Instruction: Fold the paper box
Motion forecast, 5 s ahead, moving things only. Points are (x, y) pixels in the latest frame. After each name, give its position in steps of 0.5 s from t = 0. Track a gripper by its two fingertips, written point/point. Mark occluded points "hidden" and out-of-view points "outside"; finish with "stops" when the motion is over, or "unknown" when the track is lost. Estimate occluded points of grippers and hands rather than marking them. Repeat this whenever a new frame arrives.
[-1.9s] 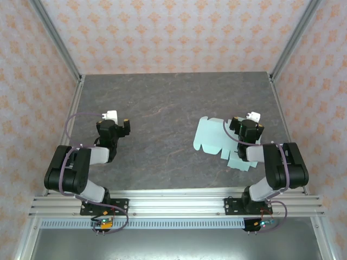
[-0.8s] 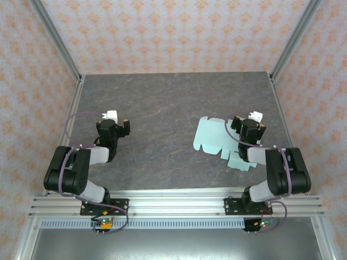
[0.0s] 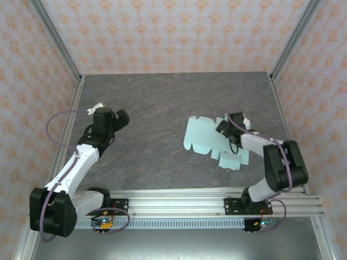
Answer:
light blue paper box: (217, 140) (193, 139) (168, 139) (155, 137) (157, 130) (168, 101) (173, 124) (175, 123) (174, 119) (173, 114) (171, 109)
robot's left gripper: (105, 124)/(122, 114) (113, 131)/(129, 122) (117, 140)/(132, 130) (121, 143)/(136, 133) (121, 143)/(135, 132) (109, 122)/(123, 109) (110, 130)/(124, 117) (136, 134)/(150, 127) (149, 132)/(149, 132) (155, 128)/(155, 128) (157, 127)/(159, 125)
robot's right gripper: (223, 128)/(238, 138) (157, 126)/(173, 129) (174, 127)/(186, 131) (167, 130)/(175, 135) (168, 130)/(169, 132) (176, 100)/(177, 100) (171, 137)/(176, 130) (186, 126)/(201, 125) (189, 130)/(200, 138) (187, 129)/(192, 143) (185, 125)/(185, 126)

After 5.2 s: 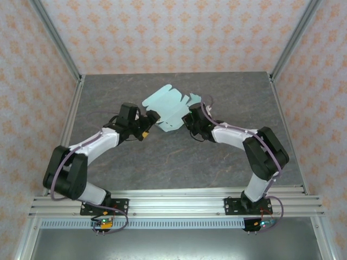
light blue paper box: (170, 107) (177, 128) (188, 135) (188, 142) (188, 139) (189, 137) (190, 136) (190, 134) (188, 135) stops
robot's left gripper: (149, 131)/(159, 119) (125, 115)/(141, 106) (153, 122)/(166, 125) (168, 125)/(170, 127) (167, 126)/(168, 126) (167, 125)/(168, 126) (168, 125)/(169, 126) (168, 124)/(169, 125) (165, 124)/(169, 125) (154, 116)/(164, 118) (154, 123)/(166, 122)
robot's right gripper: (185, 119)/(186, 120) (196, 114)/(197, 114) (193, 114)/(193, 113) (191, 119)/(191, 118) (199, 114)/(214, 101) (209, 114)/(223, 113) (205, 115)/(212, 114) (203, 119)/(210, 117) (206, 118)/(208, 117) (209, 118)/(211, 117) (206, 115)/(216, 114)

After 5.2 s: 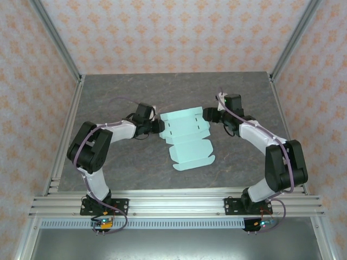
light blue paper box: (188, 138) (188, 141) (188, 138) (191, 135) (193, 132) (195, 129) (192, 127) (192, 126) (194, 127) (197, 129) (192, 135)
robot's left gripper: (158, 127)/(163, 126) (164, 125)/(164, 125) (162, 123)/(162, 123) (160, 120)/(160, 120) (148, 122)/(156, 123) (150, 126)/(157, 127) (165, 123)/(172, 126) (169, 123)/(175, 125) (173, 121)/(180, 123) (177, 120)/(184, 123) (180, 120)/(182, 120)
robot's right gripper: (205, 112)/(216, 112) (197, 105)/(202, 119) (186, 100)/(188, 115) (184, 105)/(184, 107) (183, 108)/(183, 108) (184, 112)/(184, 112) (183, 108)/(183, 108) (184, 110)/(184, 111) (187, 111)/(187, 111) (191, 112)/(191, 112) (189, 114)/(189, 117)

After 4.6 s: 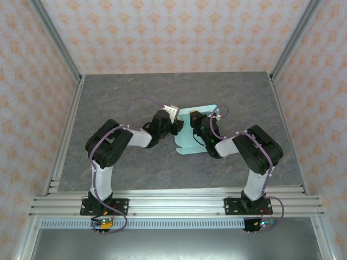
light blue paper box: (196, 129) (191, 136) (186, 139) (181, 139) (176, 138) (175, 139) (172, 137) (171, 138) (167, 136) (168, 133) (172, 130)
robot's left gripper: (178, 120)/(183, 122) (180, 119)/(182, 120) (178, 121)/(179, 122) (167, 122)/(169, 122) (167, 122)/(168, 122) (164, 123)/(166, 123) (161, 122)/(162, 122) (161, 122)/(162, 122) (158, 122)/(159, 122) (156, 121)/(157, 121) (155, 122)/(157, 122)
robot's right gripper: (190, 112)/(190, 112) (188, 115)/(189, 120) (216, 118)/(225, 120) (208, 136)/(216, 130) (197, 132)/(202, 126) (195, 132)/(201, 122) (198, 134)/(204, 123) (193, 131)/(198, 122) (183, 130)/(187, 123) (180, 119)/(186, 116) (185, 112)/(185, 112)

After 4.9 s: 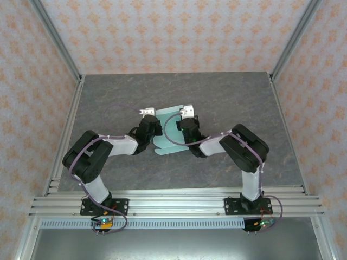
light blue paper box: (172, 130) (172, 130) (172, 130) (172, 131) (171, 134) (169, 138) (173, 144) (173, 147) (173, 146) (174, 143) (175, 141)
robot's left gripper: (156, 122)/(157, 122) (155, 120)/(157, 120) (154, 122)/(156, 121) (156, 121)/(158, 121) (161, 122)/(163, 122) (161, 122)/(162, 123) (165, 128)/(166, 129) (166, 130)/(169, 131) (162, 128)/(166, 130) (165, 127)/(166, 127) (168, 124)/(169, 125)
robot's right gripper: (185, 111)/(186, 111) (184, 111)/(187, 111) (184, 124)/(194, 121) (189, 121)/(198, 112) (187, 134)/(192, 123) (187, 137)/(192, 126) (189, 125)/(196, 115) (175, 123)/(182, 117) (173, 125)/(179, 121) stops

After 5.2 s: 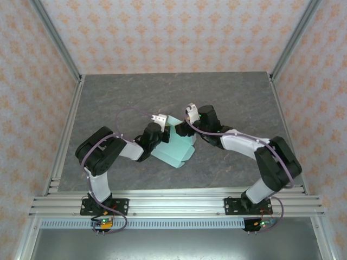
light blue paper box: (175, 141) (168, 122) (161, 111) (166, 108) (171, 105) (175, 109) (179, 124) (181, 134) (181, 132) (180, 132) (178, 132)
robot's left gripper: (167, 125)/(168, 125) (152, 116)/(153, 116) (150, 116)/(150, 116) (151, 115)/(152, 115) (149, 122)/(154, 112) (135, 109)/(149, 103) (146, 124)/(162, 120) (143, 127)/(156, 120) (142, 124)/(156, 120) (152, 123)/(165, 124) (156, 125)/(162, 125)
robot's right gripper: (175, 126)/(184, 121) (194, 116)/(209, 113) (180, 118)/(189, 124) (163, 119)/(170, 122) (176, 124)/(177, 124) (197, 116)/(198, 116) (199, 117)/(200, 116) (190, 119)/(192, 109) (204, 118)/(214, 109) (194, 119)/(200, 114) (191, 124)/(197, 120)

